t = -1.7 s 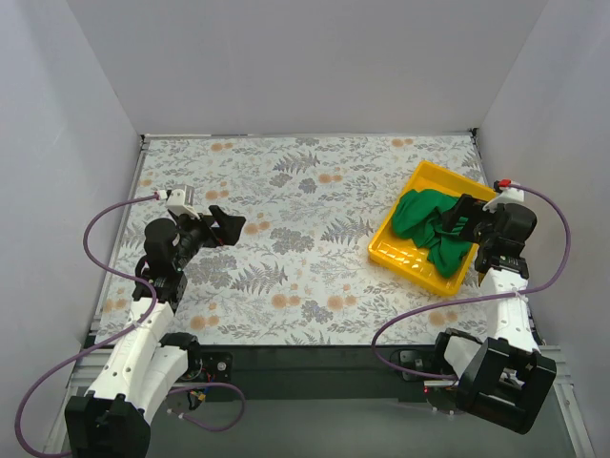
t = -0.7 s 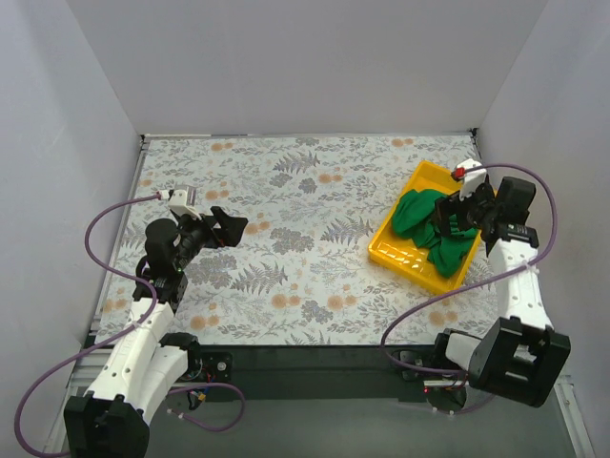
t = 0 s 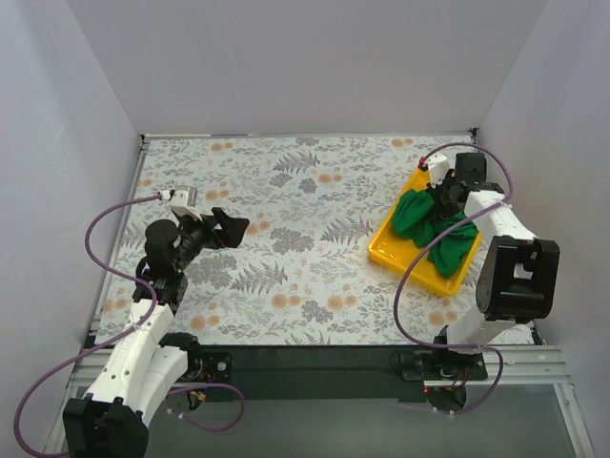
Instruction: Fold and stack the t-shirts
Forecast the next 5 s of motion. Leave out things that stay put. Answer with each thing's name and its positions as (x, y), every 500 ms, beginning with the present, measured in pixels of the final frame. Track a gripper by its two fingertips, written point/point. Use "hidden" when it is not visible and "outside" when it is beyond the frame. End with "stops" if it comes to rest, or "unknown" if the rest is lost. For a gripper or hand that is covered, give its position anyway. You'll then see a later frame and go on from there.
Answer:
green t-shirt: (435, 228) (391, 208) (348, 188) (326, 192) (323, 218) (317, 233) stops
yellow plastic tray: (435, 226) (435, 226) (435, 226) (435, 226) (435, 226) (435, 226) (435, 226) (435, 226) (441, 213) (447, 191) (457, 176)
robot's right gripper: (440, 209)/(440, 209) (416, 128)/(416, 128) (378, 68)/(378, 68) (324, 109)/(324, 109) (324, 154)/(324, 154) (329, 174)/(355, 158) (391, 195)/(421, 194) (391, 204)/(406, 205) (398, 205)/(401, 205) (406, 189)/(409, 188) (417, 171)/(420, 171)

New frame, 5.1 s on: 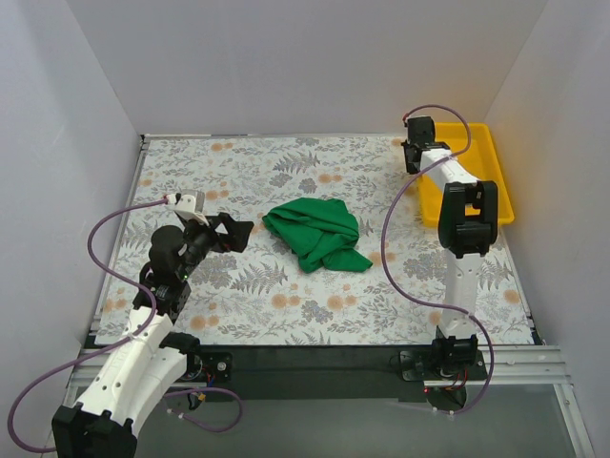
green t-shirt: (317, 233) (317, 233) (317, 233) (317, 233) (319, 233) (322, 221) (327, 207) (333, 209) (329, 218) (322, 226) (320, 227)
robot's left gripper: (223, 217)/(253, 222) (242, 226)/(269, 233) (265, 252)/(286, 249) (282, 261)/(297, 255) (296, 242)/(304, 239) (298, 227)/(300, 226) (280, 172)/(281, 172) (268, 192)/(269, 194) (260, 209)/(262, 209) (214, 224)/(233, 211) (199, 218)/(222, 212)
robot's right gripper: (420, 170)/(423, 170) (399, 168)/(427, 158) (364, 239)/(376, 214) (359, 255)/(368, 239) (350, 239)/(358, 227) (355, 225)/(355, 225) (376, 159)/(376, 159) (409, 154)/(409, 154) (362, 150)/(363, 149) (351, 211)/(361, 190) (342, 289)/(342, 267)

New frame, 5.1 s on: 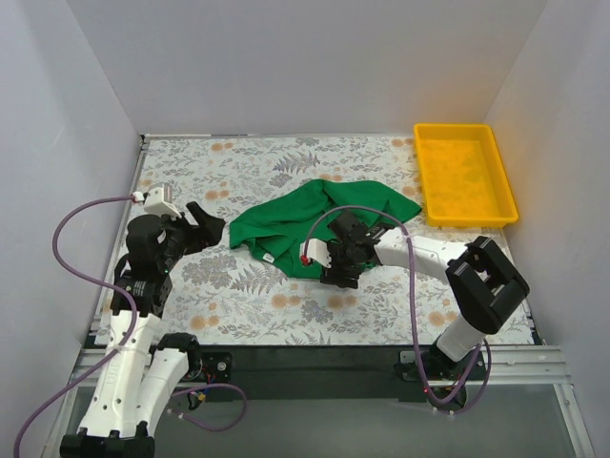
green t-shirt: (320, 227) (322, 245) (316, 287) (316, 294) (316, 294) (316, 294) (316, 294) (316, 294) (316, 294) (316, 294) (318, 283)
robot's left gripper: (200, 226)/(223, 219) (200, 232)/(224, 227) (212, 232)/(235, 228) (266, 268)/(282, 262) (271, 298)/(289, 295) (271, 299)/(286, 298) (275, 302)/(287, 301) (284, 291)/(286, 290) (277, 275)/(280, 275) (274, 269)/(277, 269) (267, 257)/(269, 257)
robot's right gripper: (340, 286)/(341, 265) (330, 305)/(330, 305) (320, 290)/(312, 264) (359, 259)/(362, 246) (367, 259)/(373, 246) (369, 264)/(375, 251) (369, 263)/(375, 251) (368, 272)/(373, 256) (378, 300)/(380, 281) (378, 302)/(380, 295) (377, 234)/(377, 234)

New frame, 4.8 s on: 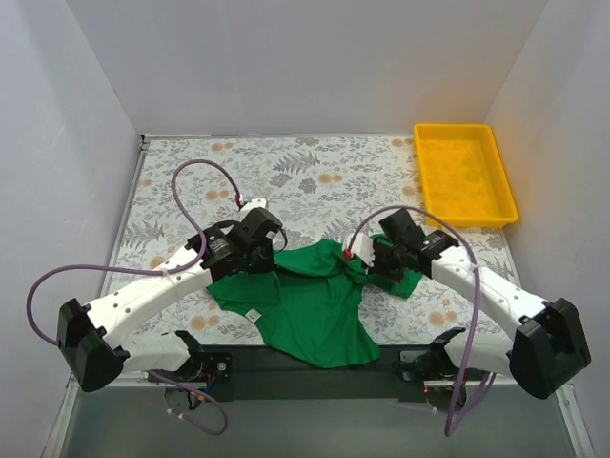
green t-shirt: (315, 293) (322, 271) (340, 213) (355, 168) (342, 236) (309, 265) (309, 261) (312, 257) stops
robot's left gripper: (269, 263)/(272, 263) (252, 209)/(255, 209) (229, 153)/(231, 154) (172, 118)/(174, 120) (232, 122)/(235, 122) (243, 193)/(244, 192) (253, 174)/(254, 173) (240, 158)/(258, 148) (267, 185)/(281, 184) (276, 205)/(287, 205) (278, 205)/(283, 206)
robot's right gripper: (378, 274)/(378, 274) (383, 172)/(383, 172) (442, 86)/(442, 86) (532, 42)/(532, 42) (445, 84)/(445, 84) (369, 179)/(369, 179) (378, 159)/(378, 159) (369, 160)/(393, 145) (356, 209)/(365, 195) (374, 227)/(381, 216) (374, 226)/(381, 216)

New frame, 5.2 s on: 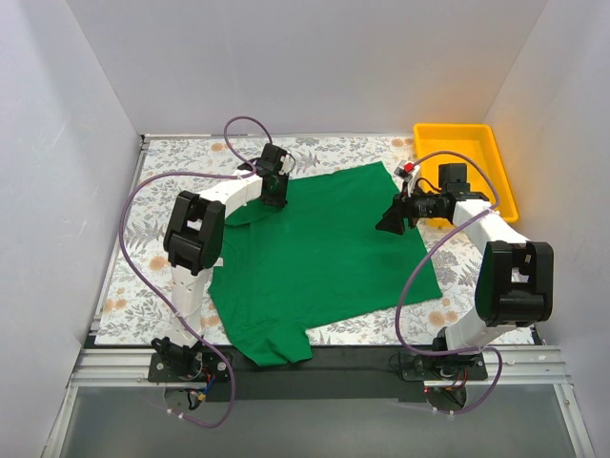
robot's left gripper: (278, 205)/(283, 206) (280, 206)/(281, 206) (278, 204)/(286, 205) (281, 203)/(289, 205) (279, 203)/(286, 205) (280, 202)/(285, 204) (281, 202)/(283, 203) (279, 202)/(280, 202) (269, 185)/(271, 185) stops
robot's right gripper: (376, 226)/(383, 216) (380, 224)/(387, 215) (380, 225)/(387, 217) (380, 227)/(386, 219) (380, 228)/(386, 220) (380, 228)/(386, 221) (380, 229)/(386, 221) (383, 228)/(388, 221) (379, 161)/(390, 156) (376, 168)/(387, 164) (375, 167)/(383, 165)

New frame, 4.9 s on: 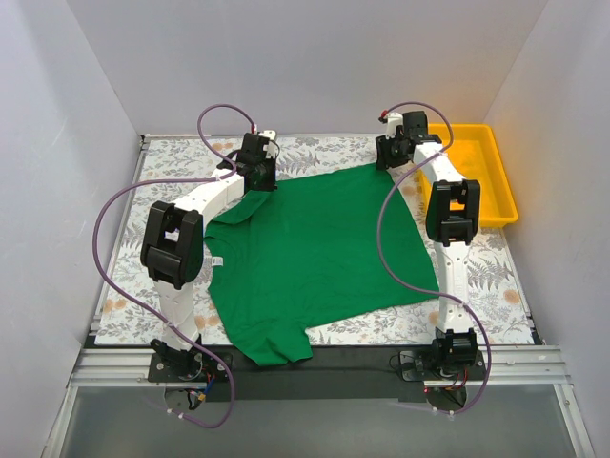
green t-shirt: (312, 257) (312, 257) (312, 256) (318, 203) (306, 162) (308, 184) (316, 229) (321, 257) (307, 206) (301, 169) (316, 224)
robot's left gripper: (271, 185)/(273, 185) (271, 185)/(273, 185) (260, 170)/(262, 170) (216, 100)/(218, 100) (49, 48)/(52, 49) (154, 63)/(157, 63) (241, 164)/(243, 164) (231, 168)/(233, 167) (221, 148)/(223, 147) (141, 89)/(144, 88) (61, 68)/(63, 68)
robot's right gripper: (377, 167)/(386, 164) (379, 166)/(379, 166) (383, 170)/(383, 170) (422, 94)/(422, 94) (570, 45)/(570, 45) (498, 60)/(498, 60) (404, 167)/(404, 167) (390, 159)/(390, 159) (391, 158)/(391, 158) (441, 86)/(441, 86) (537, 59)/(537, 59)

